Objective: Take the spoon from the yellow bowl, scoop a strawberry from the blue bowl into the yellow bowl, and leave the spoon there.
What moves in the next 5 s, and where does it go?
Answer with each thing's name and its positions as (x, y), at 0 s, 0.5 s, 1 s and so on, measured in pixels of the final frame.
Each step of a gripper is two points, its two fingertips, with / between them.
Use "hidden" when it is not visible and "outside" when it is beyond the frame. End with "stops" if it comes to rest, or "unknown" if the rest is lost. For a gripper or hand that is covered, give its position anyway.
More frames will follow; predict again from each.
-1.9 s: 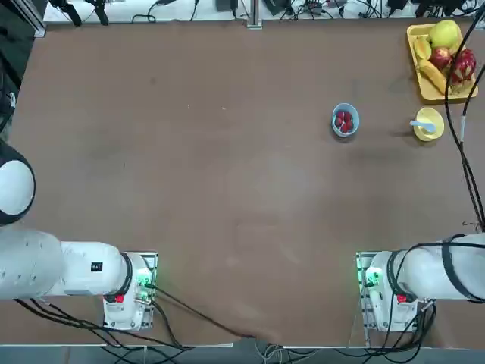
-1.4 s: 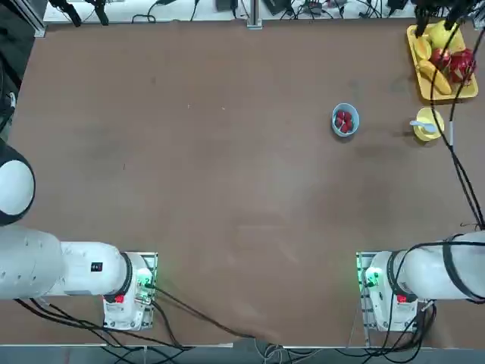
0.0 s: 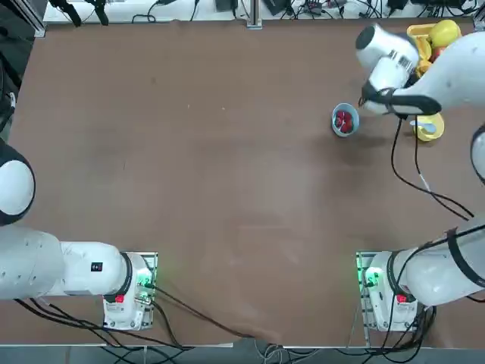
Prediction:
right gripper: (408, 99)/(429, 91) (409, 114)/(423, 102) (410, 125)/(419, 111) (411, 129)/(418, 115) stops

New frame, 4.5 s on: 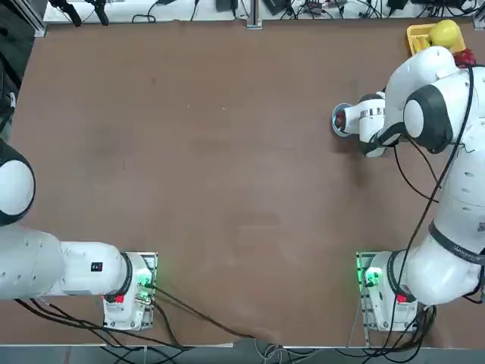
right gripper: (411, 129)/(415, 117) (412, 129)/(415, 117) (412, 128)/(415, 118) (412, 127)/(414, 119) (412, 125)/(414, 121) (412, 124)/(414, 121) (412, 122)/(413, 119) (412, 121)/(413, 118) (410, 114)/(412, 111) (409, 94)/(411, 91) (405, 74)/(407, 71)

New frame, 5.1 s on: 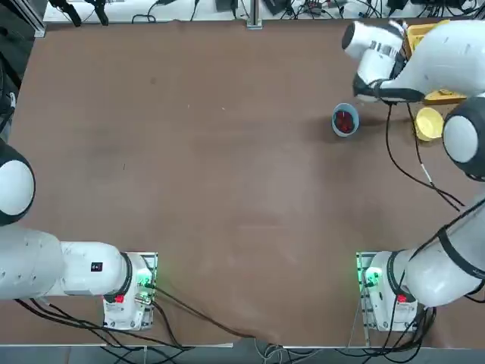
light blue spoon: hidden hidden (346, 86) (340, 95) (340, 99) (340, 104) (341, 108) (342, 111) stops
right gripper: (403, 69)/(405, 67) (378, 71)/(381, 71) (346, 82)/(349, 82) (338, 93)/(341, 93) (339, 97)/(342, 97) (339, 100)/(343, 100) (339, 104)/(343, 104) (339, 107)/(344, 107) (341, 105)/(346, 105) stops

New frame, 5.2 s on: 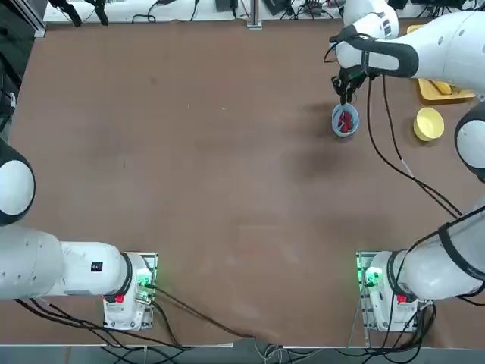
right gripper: (343, 105)/(348, 104) (343, 105)/(348, 104) (343, 108)/(348, 107) (342, 110)/(348, 109) (342, 112)/(347, 111) (341, 113)/(346, 112) (339, 114)/(344, 113) (338, 116)/(342, 115) stops

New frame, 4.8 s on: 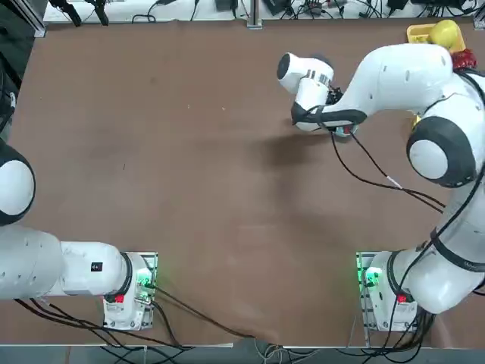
right gripper: (336, 118)/(340, 116) (336, 119)/(339, 116) (336, 120)/(339, 118) (335, 121)/(338, 118) (335, 122)/(337, 119) (335, 123)/(337, 120) (335, 124)/(337, 121) (335, 125)/(336, 122) (334, 126)/(335, 123) stops

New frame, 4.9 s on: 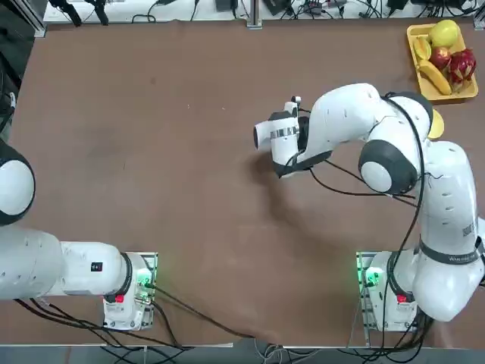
right gripper: (333, 128)/(334, 125) (333, 130)/(333, 127) (333, 130)/(333, 127) (333, 128)/(333, 125) (332, 129)/(332, 126) (332, 130)/(332, 127) (331, 127)/(331, 124) (331, 124)/(331, 121) (333, 120)/(335, 117) (352, 107)/(353, 104) (376, 94)/(378, 91)

